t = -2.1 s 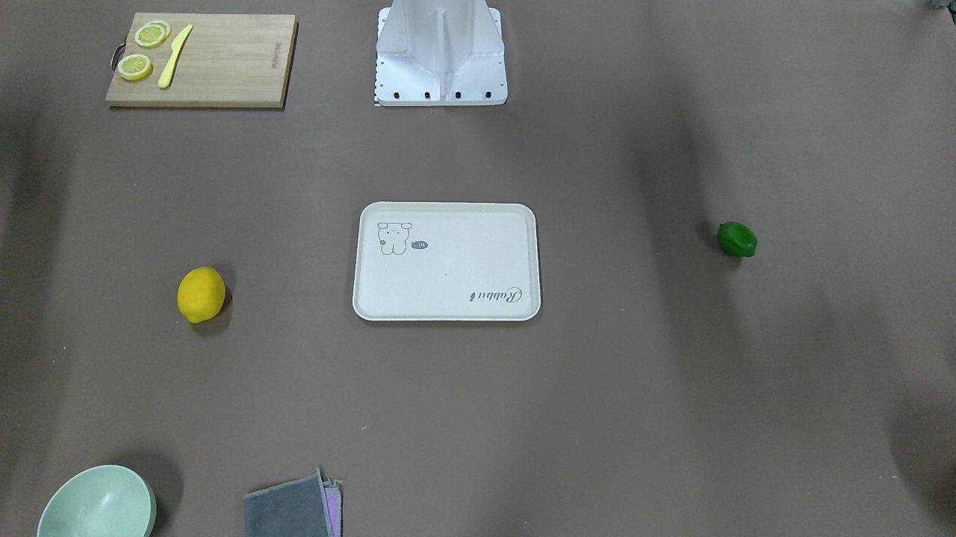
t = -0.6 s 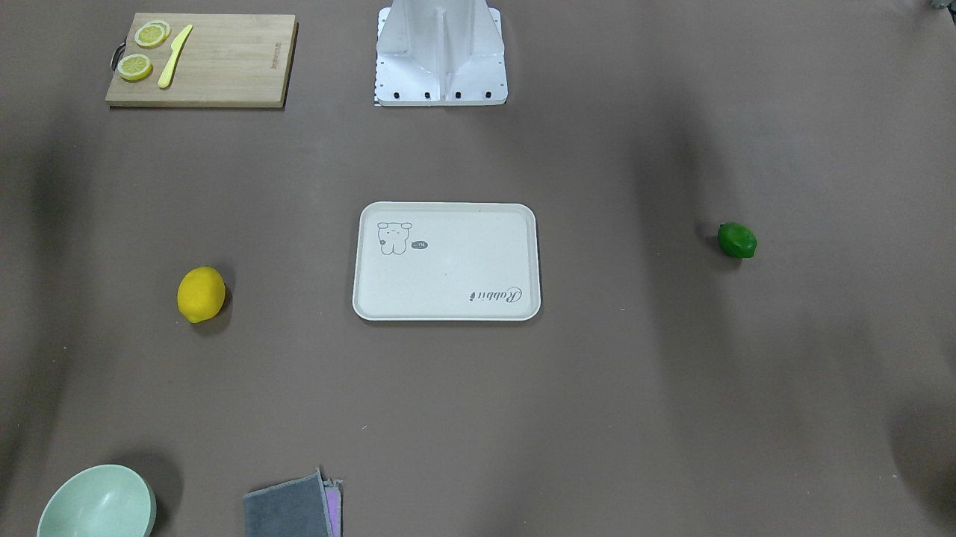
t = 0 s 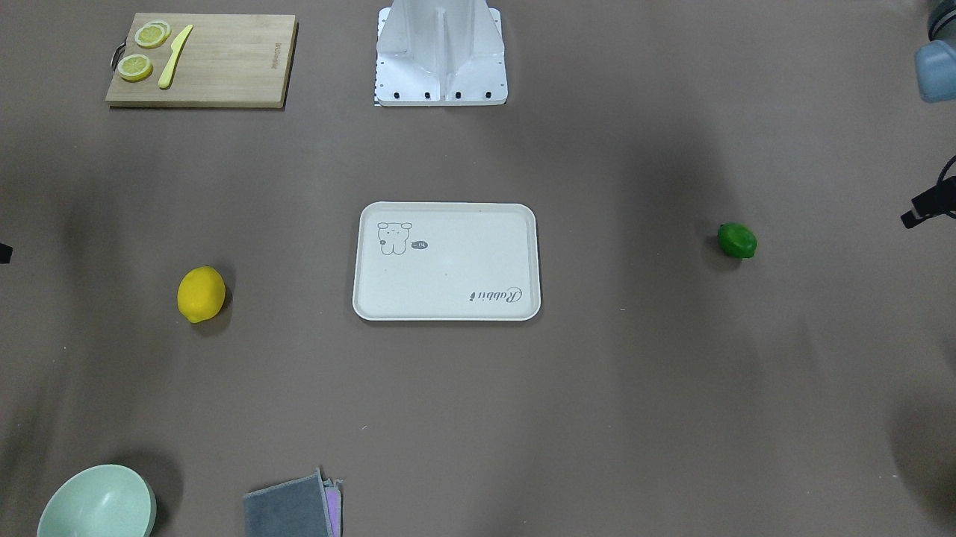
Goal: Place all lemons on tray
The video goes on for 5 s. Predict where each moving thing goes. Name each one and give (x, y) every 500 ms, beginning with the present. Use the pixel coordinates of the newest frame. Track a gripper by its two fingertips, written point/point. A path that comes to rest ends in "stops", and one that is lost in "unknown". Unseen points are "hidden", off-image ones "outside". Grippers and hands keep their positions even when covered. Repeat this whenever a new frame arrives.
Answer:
yellow lemon: (202, 294) (202, 294) (202, 294) (202, 294) (202, 294) (202, 294) (204, 293) (214, 292) (277, 284) (327, 277) (361, 270)
green lime: (736, 240) (736, 240) (736, 240) (736, 240) (736, 240) (736, 240) (733, 237) (722, 232) (668, 254) (601, 266) (519, 268)
robot's left gripper: (955, 216)/(905, 222) (847, 221)/(801, 224) (776, 226)/(732, 230) (770, 235)/(728, 240) (769, 237)/(727, 242) (762, 243)/(720, 249) (744, 238)/(708, 242) (732, 224)/(708, 227) (696, 237)/(670, 237) (603, 272)/(573, 267) (523, 268)/(493, 260)
robot's right gripper: (8, 244)/outside (95, 254)/(30, 258) (158, 269)/(98, 277) (200, 269)/(143, 276) (213, 273)/(158, 281) (218, 278)/(165, 285) (224, 283)/(176, 290) (228, 284)/(191, 290) (289, 283)/(251, 288) (358, 266)/(323, 278) (381, 258)/(349, 272)

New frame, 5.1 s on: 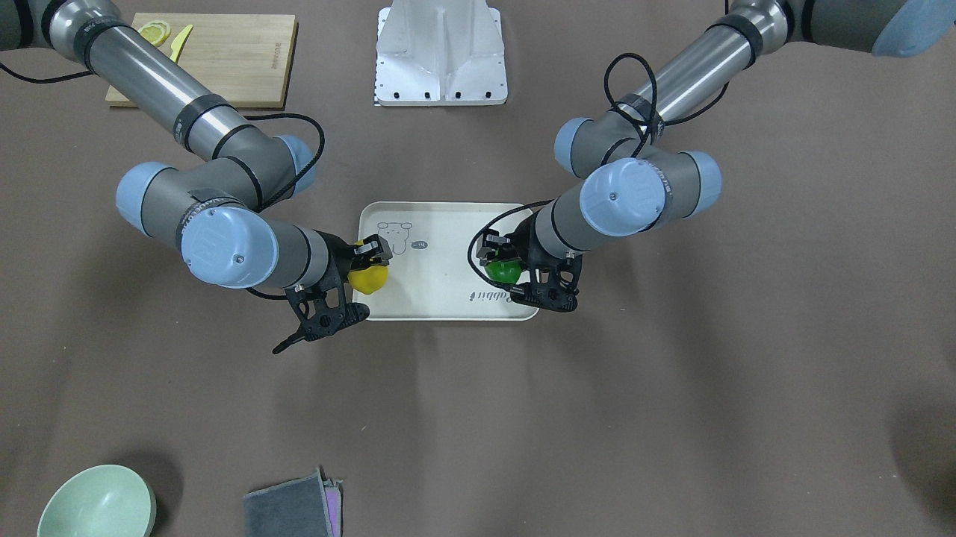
robot's left gripper: (515, 268)/(485, 260) (520, 268)/(475, 258) (545, 271)/(497, 261) (692, 302)/(641, 296) (883, 274)/(819, 264) outside/(944, 209) outside outside outside stops
robot's right gripper: (382, 257)/(349, 271) (384, 255)/(352, 265) (392, 252)/(343, 264) (360, 278)/(309, 289) (266, 268)/(216, 280) (168, 224)/(121, 250) (38, 241)/outside outside outside outside outside

